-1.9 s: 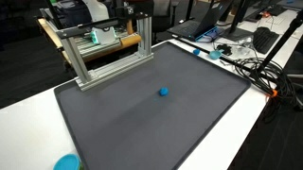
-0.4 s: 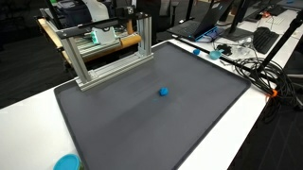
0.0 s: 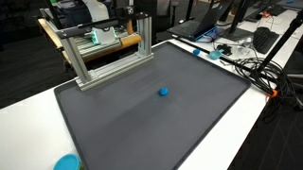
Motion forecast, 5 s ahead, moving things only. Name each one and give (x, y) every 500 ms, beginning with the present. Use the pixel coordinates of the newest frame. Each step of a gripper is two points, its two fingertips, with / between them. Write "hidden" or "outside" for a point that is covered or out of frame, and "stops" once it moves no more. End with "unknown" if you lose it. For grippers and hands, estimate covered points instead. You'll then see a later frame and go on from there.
gripper: outside outside outside outside (123, 4)/(140, 1) (123, 5)/(139, 2) (121, 8)/(137, 4) (121, 10)/(137, 7) (122, 12)/(136, 9) stops

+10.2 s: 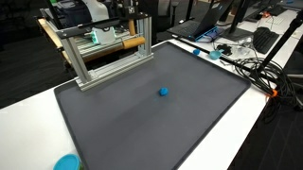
wooden roller with black grip: (132, 32) (129, 28) (129, 29) (129, 29) (129, 29) (129, 29) (129, 29) (130, 29) (133, 29) (141, 38) (151, 48)
gripper: (124, 14)/(134, 12) (122, 12)/(132, 9) (121, 9)/(135, 5) (124, 10)/(133, 8) (123, 10)/(134, 7) (123, 10)/(132, 9) (123, 12)/(132, 11) (124, 12)/(132, 11) (126, 10)/(135, 9) (131, 11)/(142, 10) (153, 23)/(163, 21)

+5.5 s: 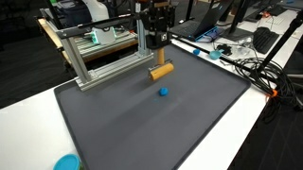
wooden roller with black grip: (160, 58) (161, 66) (162, 72) (164, 75) (163, 75) (162, 76) (160, 76) (159, 77) (159, 77) (161, 75) (165, 74)
gripper: (155, 42)/(164, 39) (155, 55)/(163, 52) (158, 58)/(166, 55) (160, 63)/(168, 59) (159, 63)/(166, 59) (161, 65)/(168, 61) (158, 65)/(165, 61) (158, 66)/(164, 62) (157, 68)/(164, 64) (162, 58)/(168, 54) (162, 61)/(169, 57)

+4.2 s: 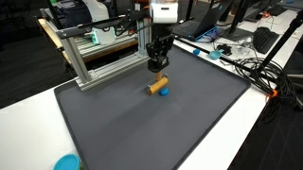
wooden roller with black grip: (158, 76) (162, 75) (165, 75) (165, 77) (165, 79) (166, 81) (165, 81) (164, 82) stops
gripper: (156, 65)/(163, 61) (164, 57)/(170, 53) (163, 64)/(170, 60) (161, 65)/(168, 61) (163, 67)/(169, 63) (165, 69)/(171, 65) (162, 70)/(169, 66) (160, 71)/(167, 66) stops

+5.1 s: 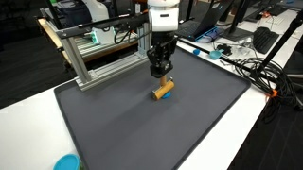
wooden roller with black grip: (162, 80) (162, 80) (161, 80) (163, 80) (164, 81) (165, 82) (168, 85) (172, 73) (177, 62) (177, 55) (171, 58)
gripper: (159, 71)/(166, 66) (158, 71)/(165, 66) (158, 70)/(164, 66) (161, 70)/(168, 66) (163, 71)/(170, 67) (164, 72)/(171, 68) (166, 73)/(173, 69) (173, 82)/(181, 77) (179, 54)/(185, 50) (176, 39)/(177, 34) (173, 44)/(172, 39)

